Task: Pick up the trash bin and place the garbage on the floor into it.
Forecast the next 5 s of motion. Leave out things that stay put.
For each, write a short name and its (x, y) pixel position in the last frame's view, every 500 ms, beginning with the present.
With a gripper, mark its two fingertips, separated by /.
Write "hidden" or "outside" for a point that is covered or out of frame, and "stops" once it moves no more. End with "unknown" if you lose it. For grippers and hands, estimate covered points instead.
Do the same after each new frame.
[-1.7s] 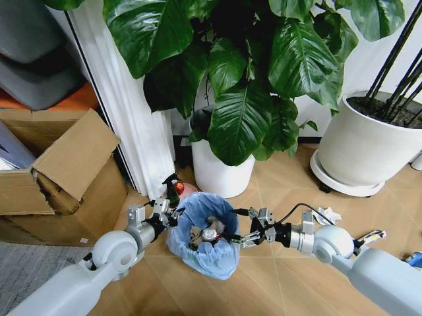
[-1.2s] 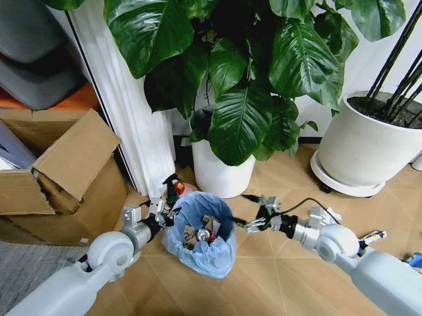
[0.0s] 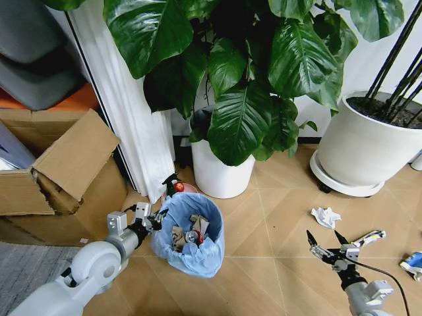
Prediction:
crumpled white tissue: (326, 217) (319, 218) (307, 218) (291, 219) (274, 220) (257, 221) (247, 224) (244, 229) (243, 231) stops
crushed blue paper cup: (415, 265) (408, 266) (394, 266) (374, 268) (353, 269) (332, 272) (324, 278) (323, 286) (323, 288) stops
long black and white wrapper: (368, 239) (361, 240) (347, 241) (329, 241) (311, 242) (294, 243) (283, 248) (281, 255) (281, 257) stops
round white lid: hidden (421, 239) (415, 241) (401, 242) (383, 243) (365, 244) (356, 249) (355, 256) (355, 258) stops
robot's right gripper: (332, 230)/(308, 232) (331, 233)/(308, 232) (330, 233)/(307, 233) (330, 234)/(307, 233) (329, 235)/(306, 235) (328, 235)/(305, 235) (327, 235)/(304, 236) (325, 235)/(303, 237) (293, 240)/(274, 249) (271, 238)/(257, 252) (253, 228)/(241, 241)

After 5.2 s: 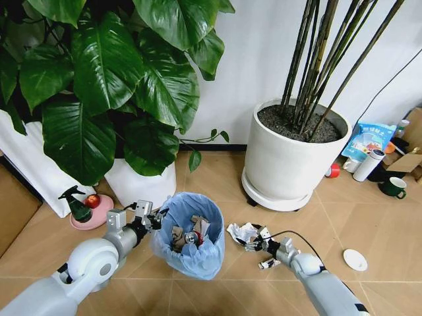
trash bin with blue liner: (189, 235) (190, 234) (189, 233) (187, 238) (193, 236) (202, 236) (209, 237) (210, 237) (203, 234) (196, 231) (194, 231)
red soda can: (193, 238) (194, 237) (194, 236) (191, 241) (199, 238) (207, 239) (213, 241) hidden hidden hidden hidden
crumpled white tissue: (242, 233) (242, 233) (240, 233) (254, 232) (261, 207) (233, 208) (215, 213) (217, 231) (212, 233) (205, 231) (204, 230)
robot's left gripper: (166, 210)/(166, 210) (167, 210)/(167, 210) (166, 209)/(167, 209) (166, 211)/(166, 211) (170, 210)/(170, 210) (182, 210)/(182, 210) (188, 208)/(188, 208) (189, 209)/(189, 209) (180, 210)/(180, 210) (174, 206)/(174, 206) (172, 205)/(172, 205)
robot's right gripper: (249, 226)/(237, 238) (238, 227)/(232, 233) (235, 227)/(235, 227) (254, 222)/(253, 222) (261, 201)/(261, 201) (246, 191)/(246, 191) (217, 204)/(217, 204) (217, 202)/(212, 211) (253, 190)/(238, 203) (309, 221)/(287, 225) (337, 263)/(310, 259)

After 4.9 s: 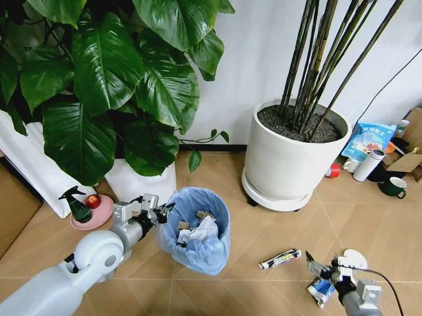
trash bin with blue liner: (194, 230) (194, 231) (193, 230) (191, 229) (191, 229) (190, 228) (194, 232) (202, 238) (211, 237) (208, 234) (203, 230)
crumpled white tissue: (204, 230) (203, 230) (202, 230) (201, 229) (200, 228) (199, 227) (204, 232) (212, 237) (221, 236) (218, 234) (212, 232)
crushed blue paper cup: (323, 290) (323, 290) (323, 290) (323, 290) (323, 285) (323, 279) (280, 205) (243, 205) (223, 215) (208, 223) (194, 230)
robot's left gripper: (172, 205)/(173, 205) (172, 206)/(172, 206) (171, 205)/(171, 205) (169, 205)/(169, 205) (168, 204)/(168, 204) (168, 204)/(168, 204) (173, 206)/(173, 206) (181, 211)/(181, 211) (191, 210)/(192, 210) (192, 209)/(192, 209) (183, 206)/(183, 206)
robot's right gripper: (333, 255)/(307, 252) (348, 286)/(321, 277) (350, 294)/(324, 282) (338, 293)/(318, 282) (325, 289)/(319, 286) (324, 283)/(324, 282) (281, 210)/(281, 210) (245, 210)/(245, 211) (225, 221)/(225, 221) (223, 219)/(221, 225) (245, 195)/(237, 212)

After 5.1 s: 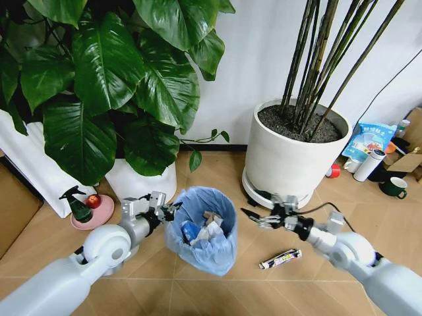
trash bin with blue liner: (202, 230) (194, 225) (195, 219) (195, 218) (194, 217) (193, 215) (194, 213) (194, 212) (194, 211) (195, 212) (193, 221)
crumpled white tissue: (211, 232) (203, 228) (203, 221) (202, 220) (202, 219) (201, 217) (202, 216) (202, 215) (202, 213) (203, 215) (202, 223)
crushed blue paper cup: (191, 232) (184, 228) (185, 223) (184, 222) (183, 221) (183, 219) (184, 217) (184, 217) (183, 215) (184, 217) (183, 224)
long black and white wrapper: (280, 259) (280, 259) (280, 259) (280, 259) (280, 259) (280, 259) (280, 259) (280, 259) (282, 263) (288, 268) (284, 245)
robot's left gripper: (179, 204)/(179, 204) (172, 200)/(172, 200) (172, 196)/(172, 196) (171, 196)/(171, 196) (171, 194)/(171, 194) (171, 192)/(171, 192) (170, 190)/(171, 190) (171, 189)/(171, 189) (171, 188)/(171, 188) (172, 190)/(172, 190) (170, 199)/(170, 199)
robot's right gripper: (257, 193)/(246, 209) (292, 221)/(279, 237) (304, 248)/(302, 272) (299, 253)/(301, 277) (291, 254)/(292, 278) (283, 252)/(284, 274) (279, 249)/(280, 271) (276, 253)/(278, 272) (276, 261)/(276, 268) (282, 267)/(282, 267) (277, 235)/(277, 235)

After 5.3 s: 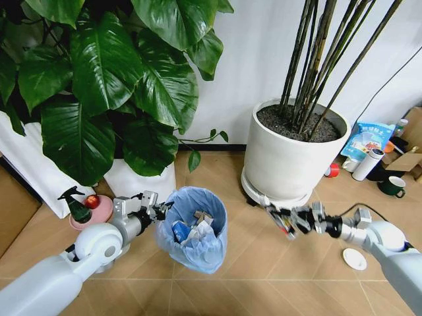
trash bin with blue liner: (192, 229) (202, 230) (212, 230) (216, 230) (210, 228) (204, 223) (200, 220) stops
crumpled white tissue: (200, 231) (212, 231) (222, 231) (227, 231) (222, 230) (216, 224) (212, 222) stops
crushed blue paper cup: (182, 231) (191, 231) (201, 232) (205, 232) (200, 231) (194, 226) (189, 224) stops
long black and white wrapper: (278, 217) (237, 195) (221, 200) (211, 210) (203, 214) (197, 210) (192, 208) stops
robot's left gripper: (171, 204)/(171, 204) (183, 203)/(183, 203) (194, 203)/(194, 203) (195, 201)/(195, 201) (191, 202)/(191, 202) (182, 197)/(182, 197) (177, 195)/(177, 195) stops
robot's right gripper: (269, 205)/(269, 205) (233, 188)/(233, 188) (213, 192)/(213, 192) (215, 193)/(214, 201) (222, 185)/(219, 204) (270, 185)/(259, 201) (309, 212)/(291, 227) (339, 234)/(317, 246) (349, 239)/(327, 245) (342, 243)/(321, 246) (339, 239)/(318, 242)

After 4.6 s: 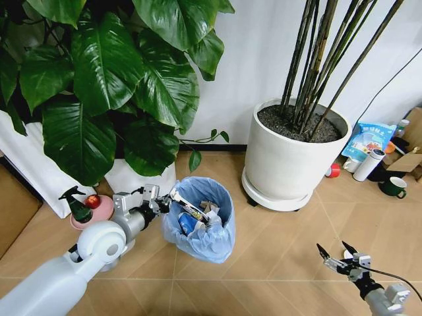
round white lid: (355, 259) (355, 259) (352, 259) (344, 260) (335, 260) (328, 260) (329, 260) (330, 260) (330, 260) (328, 259) (326, 260)
robot's right gripper: (341, 243)/(319, 246) (340, 238)/(318, 242) (341, 239)/(319, 243) (341, 239)/(319, 242) (340, 239)/(319, 243) (338, 242)/(317, 245) (331, 247)/(310, 250) (325, 254)/(305, 254) (324, 257)/(304, 255) (318, 258)/(305, 257) (316, 260)/(313, 260)

